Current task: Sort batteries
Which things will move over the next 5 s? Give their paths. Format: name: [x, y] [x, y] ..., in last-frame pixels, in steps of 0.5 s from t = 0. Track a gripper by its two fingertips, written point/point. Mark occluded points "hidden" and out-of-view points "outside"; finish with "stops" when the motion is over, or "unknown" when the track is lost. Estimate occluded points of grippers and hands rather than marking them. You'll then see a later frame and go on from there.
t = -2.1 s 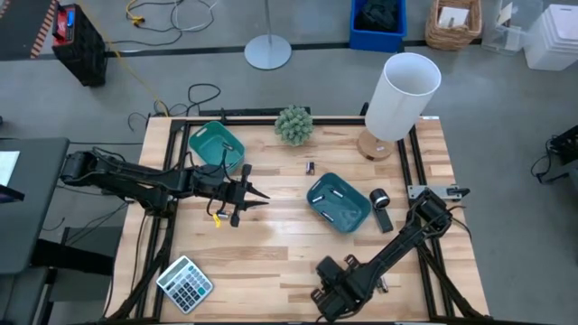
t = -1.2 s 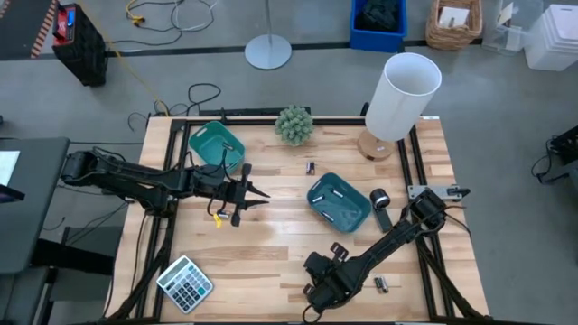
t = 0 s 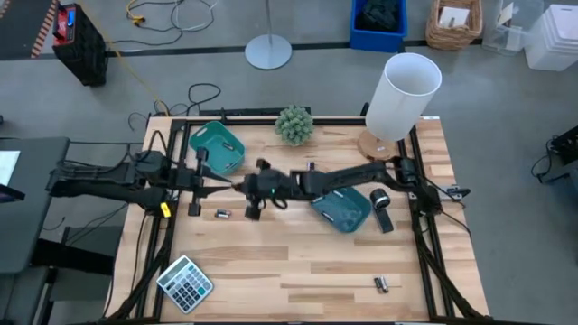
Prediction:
black battery: [234, 187] [231, 148] [222, 137] [217, 146] [216, 159] [213, 162] [213, 162] hidden hidden hidden hidden
robot's left gripper: [231, 183]/[231, 187] [225, 182]/[225, 187] [226, 181]/[225, 185] [223, 180]/[222, 184] [223, 179]/[223, 183] [224, 181]/[224, 185] [254, 180]/[254, 184] [269, 176]/[269, 179] [282, 169]/[282, 173] [287, 154]/[289, 161] [291, 160]/[292, 168]
robot's right gripper: [236, 189]/[237, 186] [233, 149]/[234, 146] [224, 139]/[226, 137] [217, 144]/[220, 140] [218, 147]/[223, 139] [252, 145]/[256, 138] [290, 165]/[294, 156] [322, 188]/[326, 178] [335, 204]/[338, 194] [342, 207]/[344, 197] [343, 199]/[346, 189]

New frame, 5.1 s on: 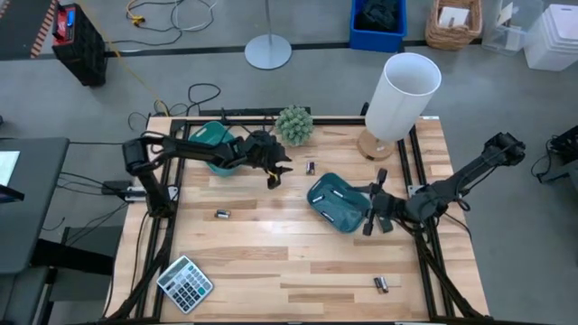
robot's left gripper: [292, 162]/[292, 170] [299, 167]/[299, 175] [303, 164]/[302, 177] [301, 166]/[301, 179] [298, 167]/[298, 178] [275, 177]/[275, 188] [232, 204]/[231, 215] [223, 216]/[222, 228] [221, 214]/[221, 226] [220, 216]/[220, 228] [223, 219]/[223, 230]

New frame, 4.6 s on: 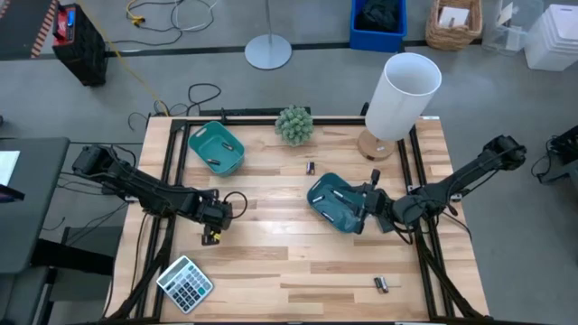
silver battery: hidden hidden hidden hidden hidden hidden hidden [287, 200] [319, 194] [332, 200] [339, 202]
robot's left gripper: [220, 216]/[220, 228] [223, 218]/[222, 230] [222, 216]/[222, 227] [222, 216]/[223, 227] [222, 217]/[222, 228] [223, 222]/[223, 224] [238, 224]/[237, 226] [285, 197]/[285, 200] [323, 193]/[324, 196] [321, 182]/[322, 195] [258, 191]/[257, 198]

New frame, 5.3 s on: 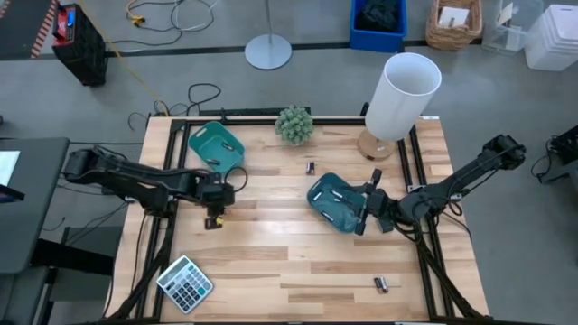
robot's left gripper: [225, 201]/[225, 207] [221, 208]/[222, 218] [223, 211]/[225, 221] [227, 214]/[227, 216] [247, 187]/[247, 189] [233, 144]/[234, 146] [228, 139]/[234, 145] [271, 160]/[273, 168] [284, 177]/[285, 185] stops
robot's right gripper: [336, 196]/[340, 186] [336, 193]/[339, 184] [336, 193]/[339, 184] [336, 194]/[339, 184] [336, 194]/[339, 184] [336, 194]/[339, 184] [336, 194]/[339, 184] [335, 188]/[339, 179] [326, 195]/[330, 186] [324, 225]/[327, 215] [334, 264]/[338, 253]

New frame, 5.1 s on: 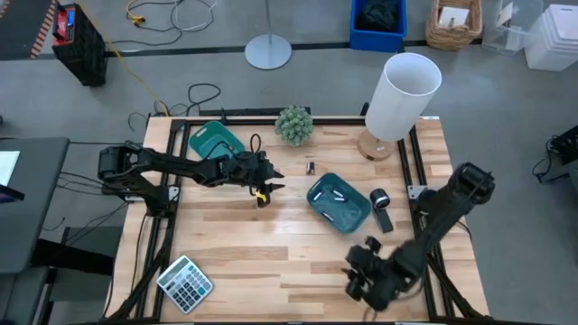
robot's right gripper: [340, 271]/[345, 260] [365, 288]/[371, 280] [367, 286]/[375, 277] [371, 288]/[380, 279] [371, 288]/[380, 280] [370, 288]/[378, 280] [371, 289]/[379, 282] [375, 285]/[378, 282] [374, 283]/[375, 282] [371, 282]/[372, 280] [361, 280]/[362, 278]

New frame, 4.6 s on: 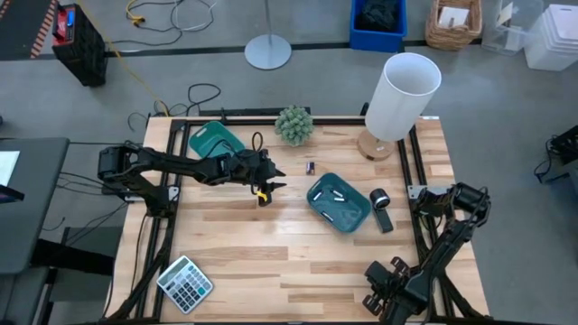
robot's left gripper: [286, 176]/[287, 184] [286, 176]/[287, 184] [287, 175]/[288, 183] [278, 170]/[279, 178] [253, 158]/[255, 167] [234, 154]/[235, 163] [227, 153]/[229, 163] [220, 152]/[222, 162] [220, 152]/[222, 162] [221, 154]/[223, 164] [224, 156]/[226, 165]
robot's right gripper: [369, 282]/[371, 280] [358, 279]/[359, 276] [339, 267]/[339, 265] [311, 246]/[311, 243] [274, 213]/[274, 210] [248, 182]/[248, 179] [217, 161]/[217, 159] [214, 151]/[216, 148] [217, 150]/[221, 140] [224, 152]/[227, 143] [262, 159]/[266, 153]

